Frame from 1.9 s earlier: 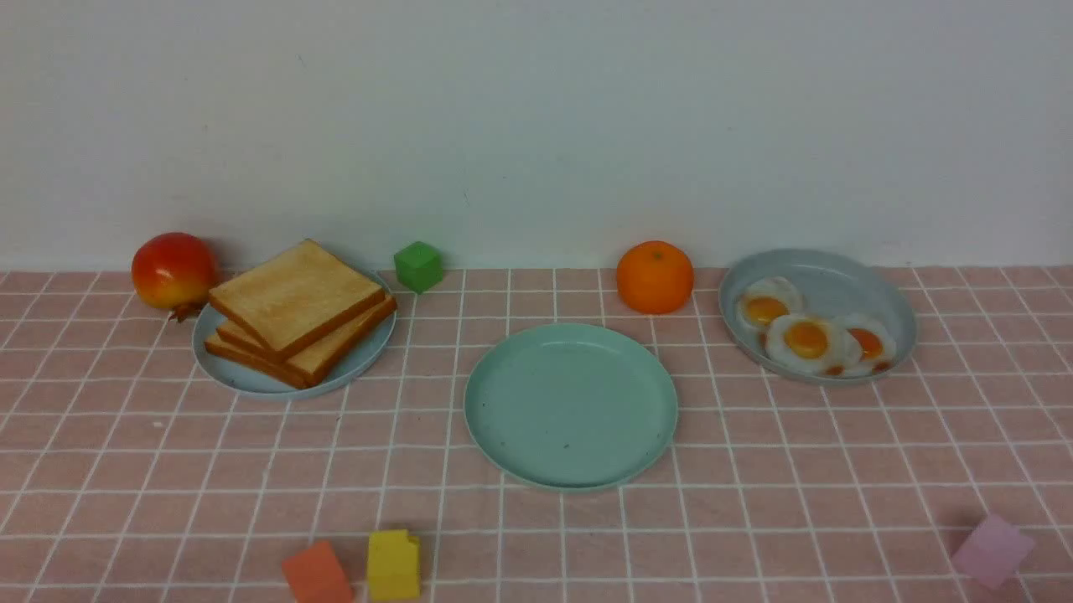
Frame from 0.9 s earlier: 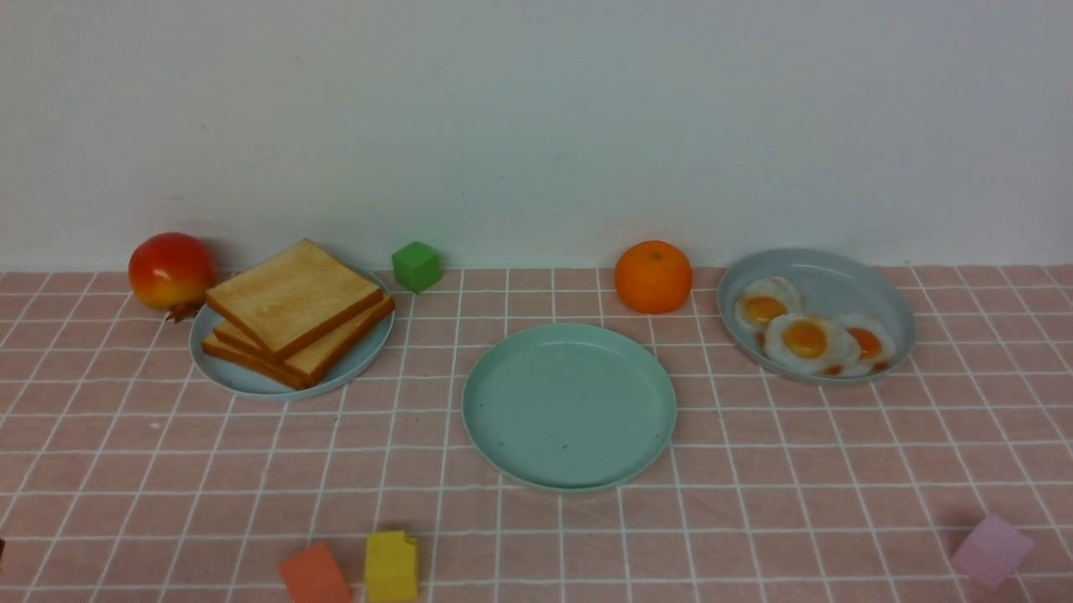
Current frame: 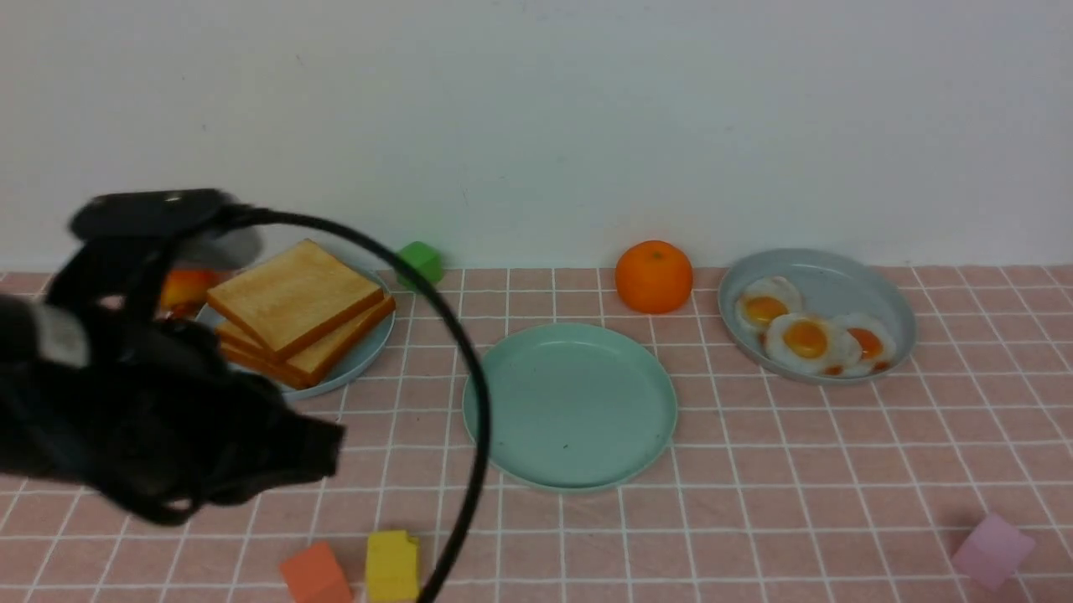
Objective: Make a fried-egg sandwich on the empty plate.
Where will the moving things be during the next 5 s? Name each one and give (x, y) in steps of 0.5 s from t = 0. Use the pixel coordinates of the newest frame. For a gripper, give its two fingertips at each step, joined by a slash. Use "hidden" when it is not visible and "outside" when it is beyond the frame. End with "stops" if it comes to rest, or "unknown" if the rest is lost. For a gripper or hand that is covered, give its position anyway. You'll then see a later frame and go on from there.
slice of toast: (297, 296) (297, 296) (297, 296) (297, 296) (293, 295) (361, 303) (476, 317) (555, 383) (570, 407) stops
robot's left gripper: (312, 461)/(312, 461) (319, 475)/(319, 475) (275, 361)/(275, 361) (301, 312)/(312, 316) (282, 314)/(323, 339) (288, 317)/(316, 334) (465, 292)/(474, 299) (584, 416)/(591, 424) (570, 404)/(608, 443) (583, 205)/(594, 210) (248, 470)/(248, 470)
robot's right gripper: outside outside outside outside outside outside outside outside outside outside (880, 342)/(896, 338)

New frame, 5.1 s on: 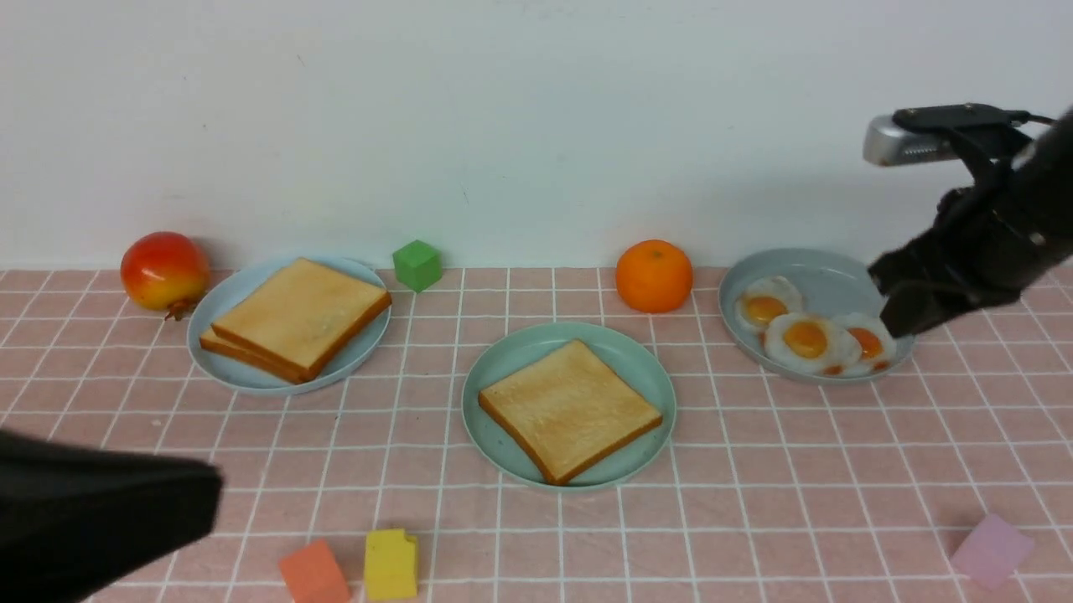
fried egg: (810, 343) (810, 343) (806, 342) (806, 342) (806, 342) (806, 342) (806, 342) (806, 324) (825, 303) (774, 319) (670, 361)
robot's left gripper: (211, 495)/(211, 495) (149, 458)/(149, 458) (154, 390)/(154, 390) (146, 379)/(146, 379) (141, 384)/(141, 384) (141, 384)/(141, 384) (138, 379)/(139, 380) (128, 365)/(128, 366) (119, 363)/(120, 364) (111, 416)/(113, 417) (110, 419)/(112, 420)
robot's right gripper: (882, 327)/(899, 323) (814, 309)/(847, 303) (796, 320)/(822, 309) (800, 314)/(818, 309) (804, 309)/(824, 305) (797, 309)/(817, 305) (796, 316)/(813, 312) (809, 310)/(810, 310) (851, 262)/(852, 262) (692, 324)/(694, 323) (583, 336)/(585, 335)

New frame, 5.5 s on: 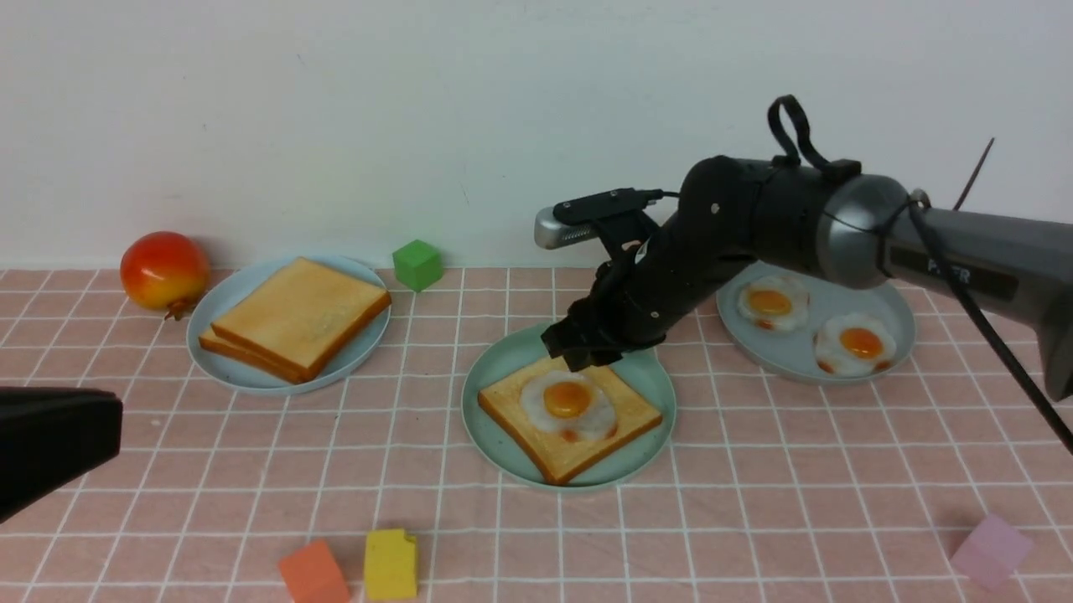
slice of toast: (302, 315) (302, 315) (302, 315) (302, 315) (302, 315) (302, 315) (295, 291) (277, 233) (521, 342) (562, 381) (561, 392)
robot's left gripper: (110, 421)/(112, 422) (196, 478)/(198, 479) (246, 395)/(246, 395) (334, 321)/(344, 324) (315, 308)/(359, 334) (309, 325)/(352, 348) (333, 337)/(335, 338) (317, 237)/(319, 238) (581, 376)/(583, 377) (589, 410)/(591, 411) (583, 420)/(592, 431)
robot's right gripper: (565, 359)/(589, 349) (705, 291)/(731, 278) outside outside outside outside outside outside outside outside outside

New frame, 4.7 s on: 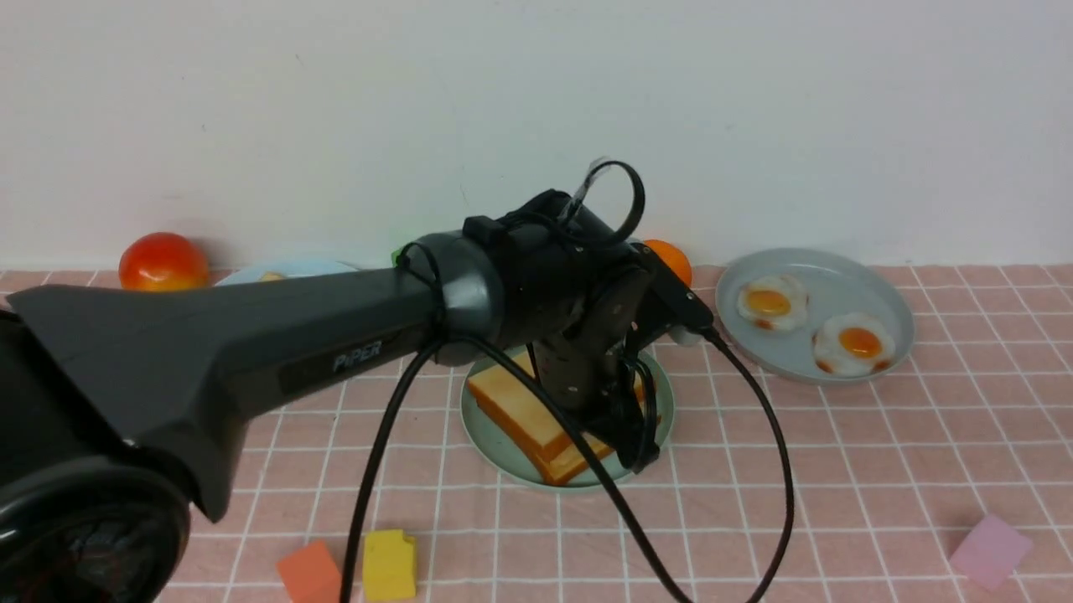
robot's left gripper: (586, 422)/(587, 423) (577, 411)/(601, 442) (597, 262)/(610, 270) (230, 412)/(230, 412) (107, 537)/(107, 537) (109, 541)/(109, 541) (111, 544)/(112, 545) (114, 546)/(115, 547) (118, 549)/(120, 553) (90, 546)/(93, 548) outside

